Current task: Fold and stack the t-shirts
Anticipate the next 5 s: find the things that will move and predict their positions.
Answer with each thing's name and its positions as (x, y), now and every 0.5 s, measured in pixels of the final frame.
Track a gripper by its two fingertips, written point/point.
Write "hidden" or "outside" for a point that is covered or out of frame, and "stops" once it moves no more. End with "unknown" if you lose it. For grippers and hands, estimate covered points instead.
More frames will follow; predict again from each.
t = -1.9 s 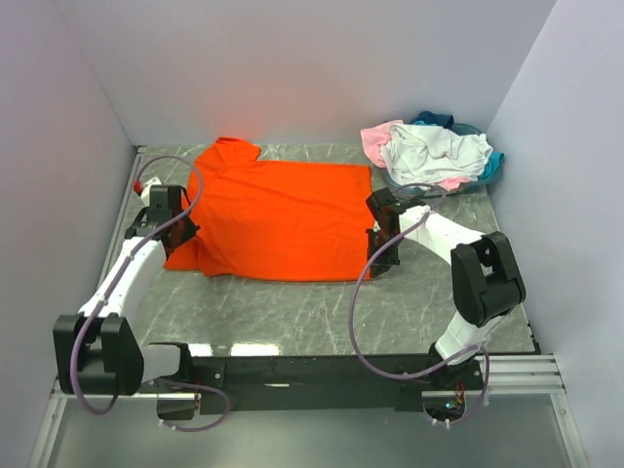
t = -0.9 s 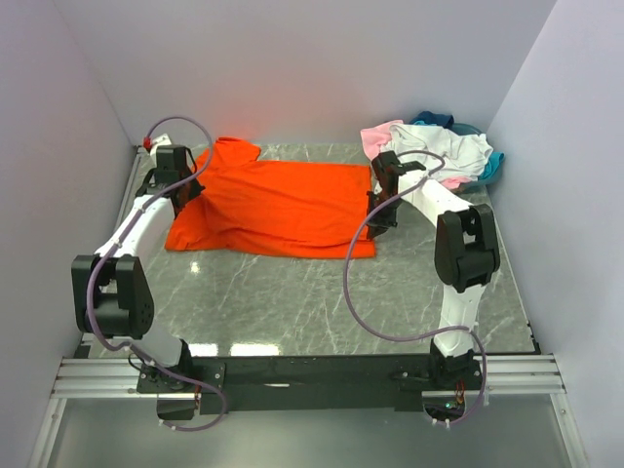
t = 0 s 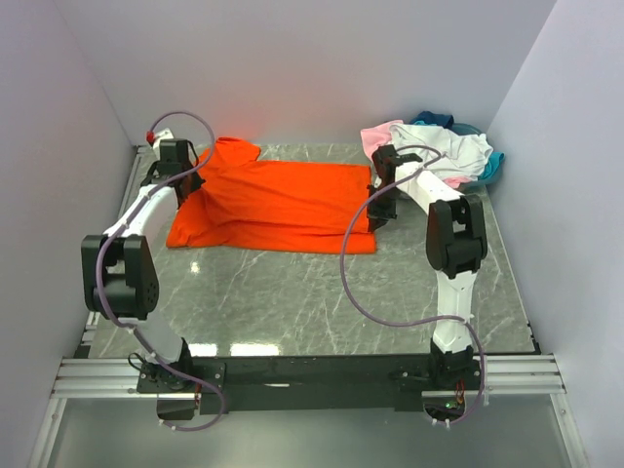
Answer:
orange t-shirt: (271, 202) (271, 202) (271, 202) (271, 202) (271, 202) (270, 202) (268, 205) (268, 212) (270, 220) stops
robot's left gripper: (193, 183)/(193, 183) (188, 177)/(210, 165) (162, 227)/(181, 212) (161, 247)/(173, 235) (169, 246)/(176, 238) (172, 237)/(172, 237) (162, 245)/(162, 245) (154, 249)/(155, 249) (137, 254)/(152, 242) (160, 229)/(176, 215) (177, 210)/(191, 197)
robot's right gripper: (371, 230)/(371, 230) (361, 218)/(374, 221) (365, 242)/(379, 246) (364, 246)/(376, 249) (366, 249)/(375, 252) (369, 251)/(369, 251) (369, 253)/(369, 253) (368, 263)/(368, 263) (375, 275)/(375, 275) stops

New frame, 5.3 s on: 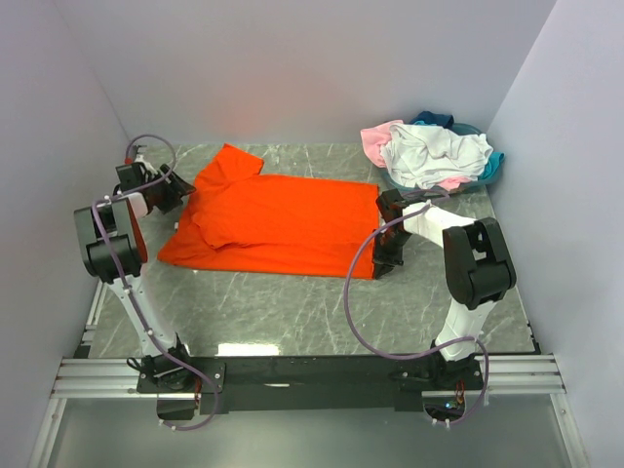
robot's left gripper: (183, 201)/(195, 189) (200, 196)/(204, 193) (187, 191)/(187, 191) (157, 179)/(170, 173) (170, 215)/(180, 210) (183, 212)/(192, 207) (190, 210)/(198, 205) (184, 203)/(191, 196) (194, 207)/(200, 199) (195, 199)/(195, 199) (185, 187)/(185, 187)

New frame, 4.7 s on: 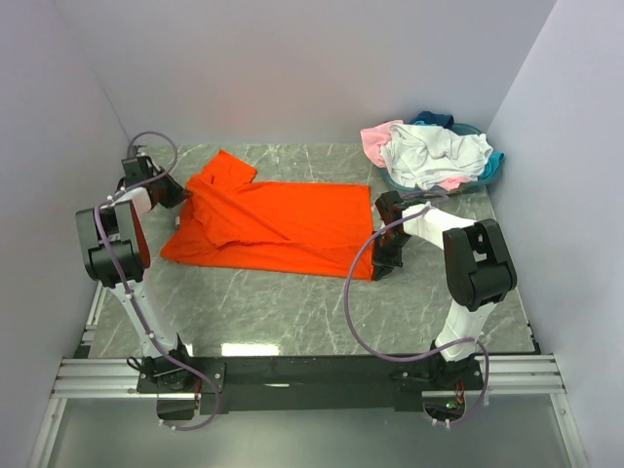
robot's left gripper: (191, 194)/(191, 194) (182, 195)/(183, 195) (171, 211)/(183, 203) (186, 210)/(194, 201) (183, 207)/(184, 207) (169, 204)/(180, 190) (175, 227)/(186, 212) (184, 227)/(194, 214) (182, 223)/(182, 223) (152, 225)/(164, 216) (164, 246)/(177, 235)

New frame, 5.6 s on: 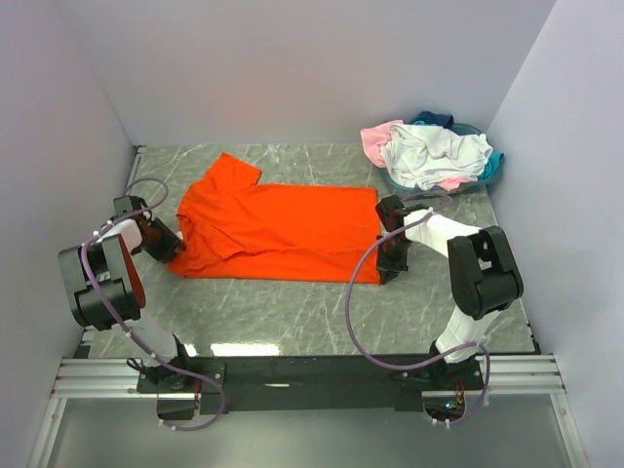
robot's left gripper: (181, 256)/(187, 249) (173, 251)/(173, 251) (153, 257)/(164, 244) (164, 220)/(172, 212) (183, 216)/(189, 209) (179, 205)/(186, 198) (188, 198)/(202, 190) (169, 172)/(191, 158) (187, 262)/(205, 242) (177, 262)/(191, 240) (167, 272)/(180, 247)
robot's right gripper: (383, 282)/(383, 282) (383, 282)/(383, 282) (383, 282)/(383, 282) (383, 282)/(383, 282) (384, 282)/(384, 282) (385, 283)/(385, 283) (386, 281)/(389, 281) (373, 248)/(382, 249) (355, 259)/(363, 260) (355, 268)/(363, 269) (350, 281)/(358, 281)

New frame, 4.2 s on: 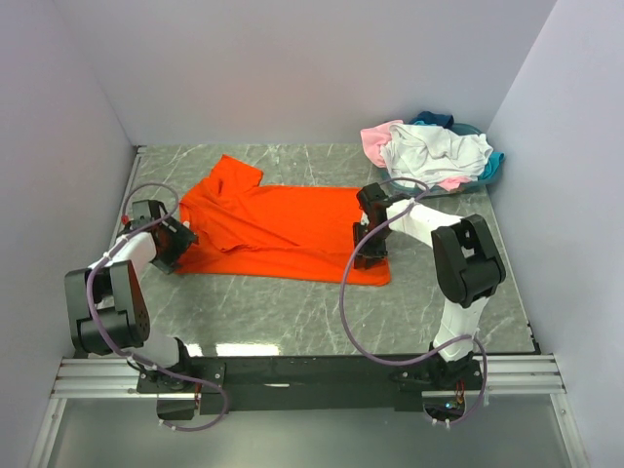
robot's left gripper: (180, 264)/(197, 243) (172, 263)/(186, 240) (163, 274)/(175, 249) (181, 254)/(198, 235) (203, 269)/(218, 256) (212, 264)/(225, 253) (212, 255)/(225, 244) (215, 256)/(227, 247) (222, 255)/(224, 253) (228, 249)/(228, 249) (244, 229)/(244, 229)
robot's right gripper: (356, 266)/(364, 267) (353, 273)/(361, 274) (349, 283)/(358, 284) (348, 268)/(356, 269) stops

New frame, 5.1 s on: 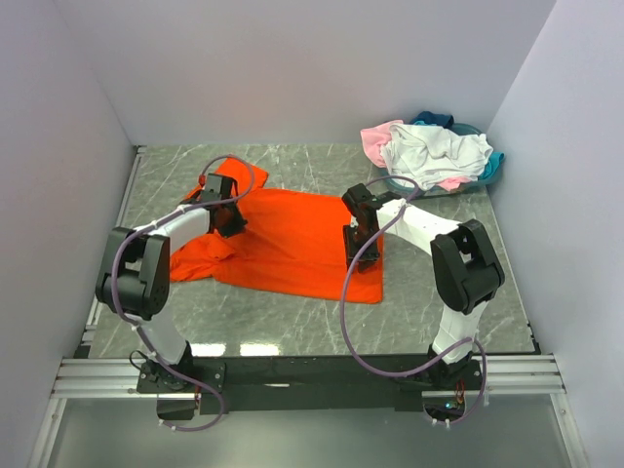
robot's left gripper: (243, 230)/(243, 230) (215, 246)/(230, 236) (218, 261)/(231, 251) (224, 257)/(227, 254) (225, 252)/(225, 252) (236, 238)/(236, 238) (240, 237)/(240, 237) (247, 240)/(247, 240) (236, 237)/(260, 232) (191, 253)/(216, 236) (174, 269)/(194, 247)
robot's right gripper: (349, 271)/(357, 271) (348, 271)/(357, 271) (347, 272)/(356, 272) (347, 272)/(356, 272) (347, 273)/(356, 273) (347, 273)/(356, 273) (347, 273)/(356, 273) (349, 279)/(358, 279) (351, 274)/(361, 274) (355, 284)/(364, 284) (357, 287)/(366, 287)

